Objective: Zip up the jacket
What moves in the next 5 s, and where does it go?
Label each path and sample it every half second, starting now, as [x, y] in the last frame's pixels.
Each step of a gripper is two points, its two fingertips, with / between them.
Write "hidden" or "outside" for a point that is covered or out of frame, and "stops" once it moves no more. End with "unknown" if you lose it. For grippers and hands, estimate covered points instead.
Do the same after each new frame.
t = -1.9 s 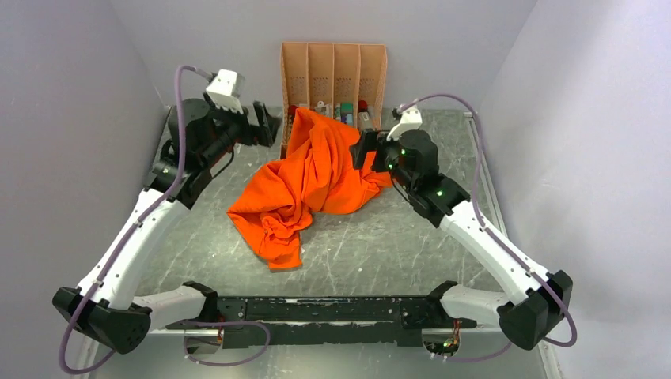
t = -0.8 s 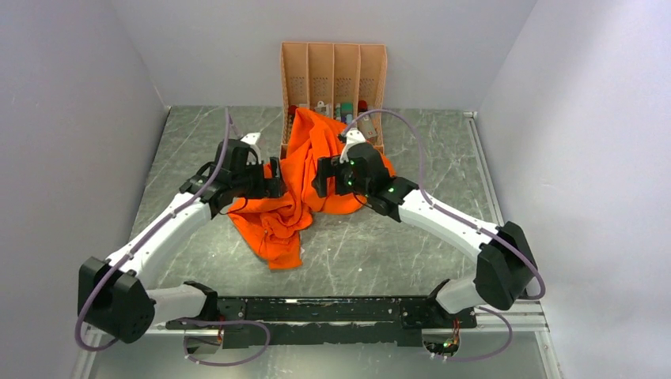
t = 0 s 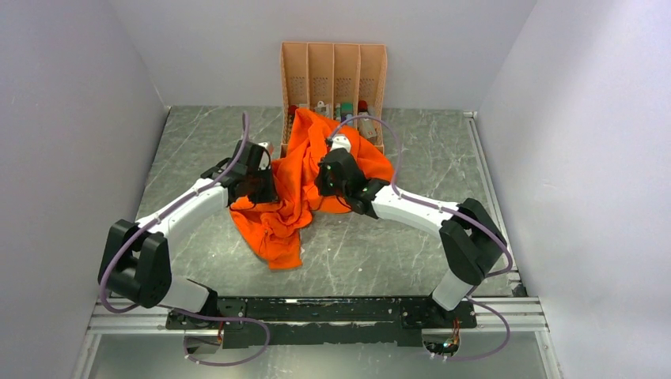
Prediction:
orange jacket: [307, 186] [305, 179] [310, 170] [303, 185] [304, 181] stops
robot's left gripper: [277, 199]/[278, 199] [267, 157]/[268, 157] [238, 129]/[239, 130] [259, 127]/[260, 127] [270, 127]/[271, 126] [241, 132]/[255, 120] [261, 178]/[276, 170] [273, 201]/[289, 190] [280, 200]/[292, 191] [286, 177]/[287, 176] [259, 166]/[260, 166]
robot's right gripper: [316, 181]/[316, 181] [342, 147]/[342, 147] [382, 114]/[382, 114] [367, 128]/[367, 128] [364, 131]/[364, 131] [348, 129]/[370, 133] [354, 147]/[377, 150] [353, 155]/[376, 157] [349, 159]/[372, 160] [332, 161]/[355, 159] [311, 162]/[332, 161]

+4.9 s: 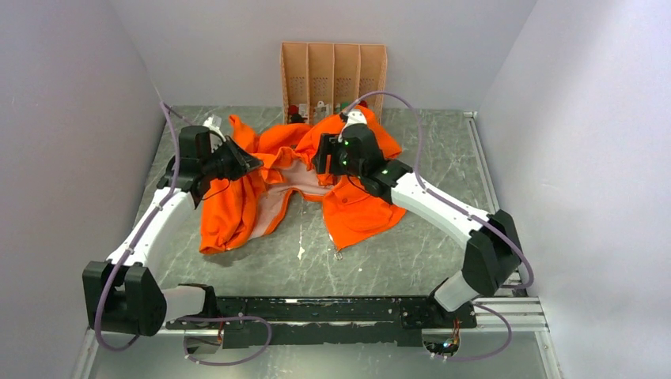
orange jacket: [301, 179] [301, 179] [301, 179] [300, 174] [304, 163] [303, 149] [315, 181] [320, 184] [319, 176] stops
robot's left gripper: [260, 163]/[261, 163] [258, 174]/[259, 173] [262, 178]/[263, 178] [263, 150]/[264, 150] [266, 97]/[266, 97] [210, 60]/[211, 60] [263, 95]/[264, 95] [287, 101]/[288, 100] [274, 90]/[290, 76] [254, 113]/[275, 102] [275, 175]/[299, 174]
robot's right gripper: [313, 160]/[333, 159] [308, 164]/[331, 167] [320, 164]/[324, 165] [333, 130]/[334, 130] [352, 79]/[353, 79] [370, 71]/[370, 70] [352, 96]/[352, 96] [355, 104]/[355, 104] [332, 87]/[353, 92] [349, 104]/[372, 109] [348, 157]/[371, 158]

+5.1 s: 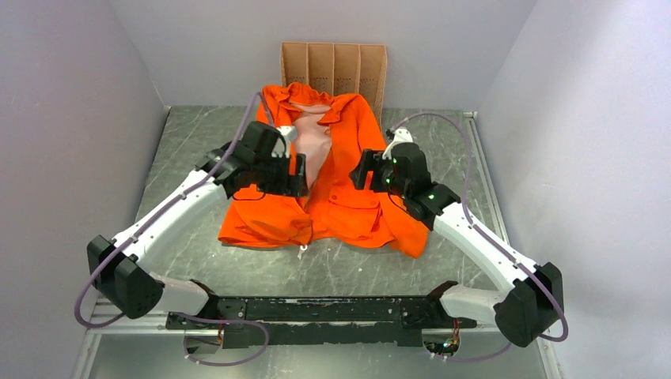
orange jacket: [319, 178] [319, 178] [319, 178] [318, 177] [316, 175] [308, 174] [303, 174] stops
robot's left gripper: [283, 189]/[308, 193] [285, 215]/[309, 227] [293, 219]/[294, 219] [284, 192]/[285, 192] [215, 152]/[216, 152] [144, 168]/[167, 141] [196, 164]/[221, 148] [250, 184]/[276, 178] [257, 186]/[283, 184] [256, 188]/[282, 187] [255, 195]/[281, 195]
robot's right gripper: [351, 174]/[373, 174] [352, 192]/[374, 191] [352, 192]/[374, 191] [352, 192]/[374, 191] [350, 186]/[373, 185] [351, 183]/[374, 182] [357, 189]/[382, 189] [387, 200]/[415, 207] [392, 215]/[414, 219] [415, 165]/[417, 166] [391, 128]/[418, 133]

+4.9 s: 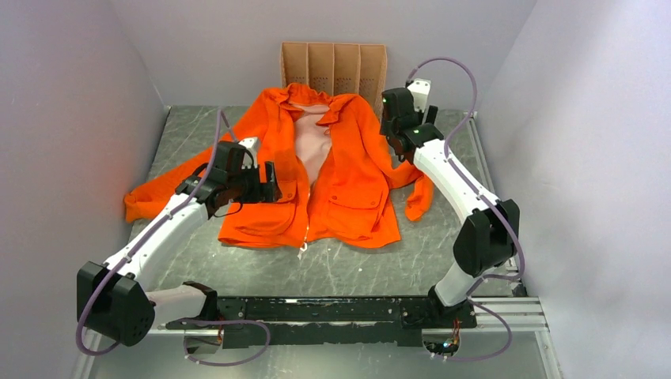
robot's left gripper: [255, 195]/[281, 195] [259, 198]/[284, 198] [268, 216]/[292, 214] [271, 232]/[293, 229] [272, 231]/[293, 228] [272, 230]/[293, 228] [278, 232]/[301, 231] [305, 239]/[324, 238] [312, 250]/[329, 246] [321, 248]/[333, 244] [330, 239]/[330, 239]
robot's right gripper: [394, 125]/[421, 132] [348, 175]/[375, 175] [324, 212]/[349, 209] [320, 225]/[341, 220] [333, 223]/[333, 223] [349, 236]/[349, 236] [350, 246]/[358, 244] stops

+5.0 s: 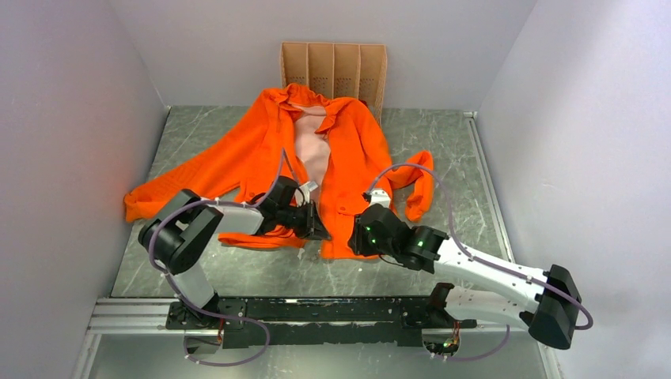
robot's left gripper: [330, 238]/[331, 238] [336, 217]/[337, 217] [339, 212]/[339, 212] [339, 212]/[339, 212] [341, 216]/[341, 216] [342, 219]/[343, 219] [343, 219]/[343, 219] [339, 217]/[342, 218] [316, 198]/[325, 202] [313, 195]/[321, 201] [323, 200]/[328, 207]
robot's right gripper: [349, 243]/[356, 242] [338, 237]/[349, 235] [331, 232]/[343, 231] [331, 232]/[340, 232] [332, 233]/[339, 233] [333, 233]/[338, 234] [335, 234]/[335, 234] [337, 228]/[337, 228] [340, 205]/[340, 205] [335, 193]/[335, 193] [337, 196]/[337, 196]

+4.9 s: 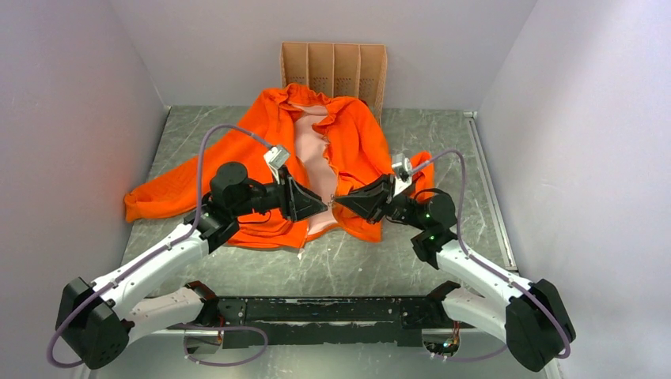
robot's left gripper: [321, 198]/[327, 206] [330, 204]/[333, 212] [333, 206]/[334, 213] [333, 210]/[333, 211] [333, 212]/[333, 212] [335, 211]/[335, 212] [330, 213]/[332, 219] [303, 218]/[314, 220] [292, 233]/[309, 235] [288, 237]/[304, 240] [291, 242]/[302, 245]
robot's right gripper: [337, 196]/[337, 196] [338, 196]/[338, 196] [336, 197]/[336, 197] [337, 198]/[337, 198] [337, 197]/[337, 197] [338, 195]/[338, 195] [344, 190]/[344, 190] [350, 191]/[350, 191] stops

